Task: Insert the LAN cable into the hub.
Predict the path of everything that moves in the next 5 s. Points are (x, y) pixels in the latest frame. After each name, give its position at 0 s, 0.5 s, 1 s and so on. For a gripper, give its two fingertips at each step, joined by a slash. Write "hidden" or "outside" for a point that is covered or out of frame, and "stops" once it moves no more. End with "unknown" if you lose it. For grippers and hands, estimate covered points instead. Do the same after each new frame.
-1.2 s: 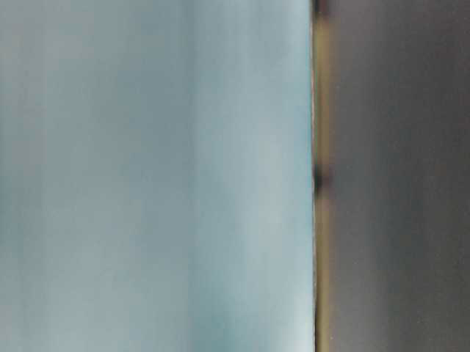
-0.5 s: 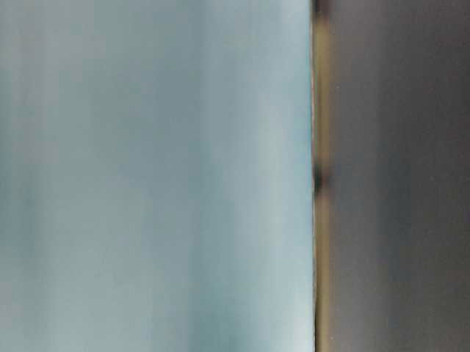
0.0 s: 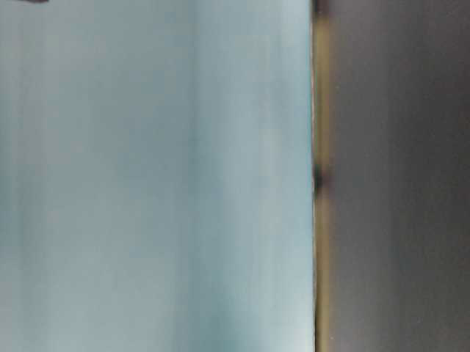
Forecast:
blue LAN cable: hidden hidden hidden hidden hidden hidden hidden hidden hidden (448, 153) (443, 161)
grey USB hub: hidden hidden hidden hidden hidden hidden hidden (406, 309) (407, 309) (390, 297) (404, 293)
left gripper: outside outside outside (469, 297)/(469, 326) (469, 299)/(469, 329) (469, 312)/(469, 341) (431, 332)/(438, 347) (393, 351)/(408, 351) (394, 351)/(409, 351) (379, 337)/(395, 351) (392, 331)/(410, 346)
right gripper: outside outside (256, 48)/(269, 17) (254, 51)/(266, 20) (261, 45)/(272, 11) (294, 37)/(313, 6) (382, 81)/(392, 53) (469, 125)/(469, 99) (469, 126)/(469, 121) (459, 146)/(466, 146) (453, 159)/(461, 161)

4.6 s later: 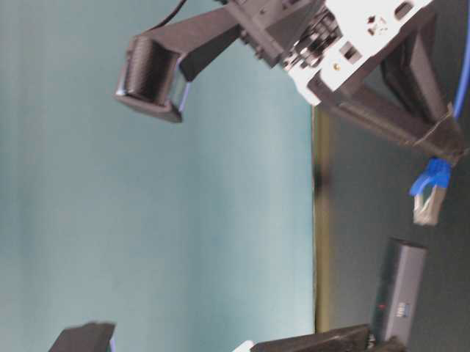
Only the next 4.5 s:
blue LAN cable: (442, 158) (443, 162) (443, 166) (447, 178) (450, 185) (451, 186) (451, 186) (450, 168) (449, 150) (448, 132)
grey USB hub: (398, 296) (406, 293) (414, 290) (423, 287) (428, 285) (428, 282) (427, 279) (429, 279) (431, 280) (433, 280)
left gripper: (386, 334)/(402, 350) (394, 330)/(412, 345) (403, 325)/(421, 341) (413, 319)/(433, 337) (419, 310)/(440, 330) (417, 299)/(438, 318) (416, 287)/(436, 306) (420, 285)/(440, 303) (424, 283)/(444, 299) (427, 281)/(448, 295)
right gripper: (453, 155)/(461, 156) (452, 160)/(461, 162) (452, 166)/(461, 168) (459, 164)/(466, 166) (463, 163)/(469, 165) (463, 165)/(469, 167) (462, 167)/(469, 169) (411, 145)/(424, 140) (360, 123)/(378, 111) (310, 101)/(333, 82)

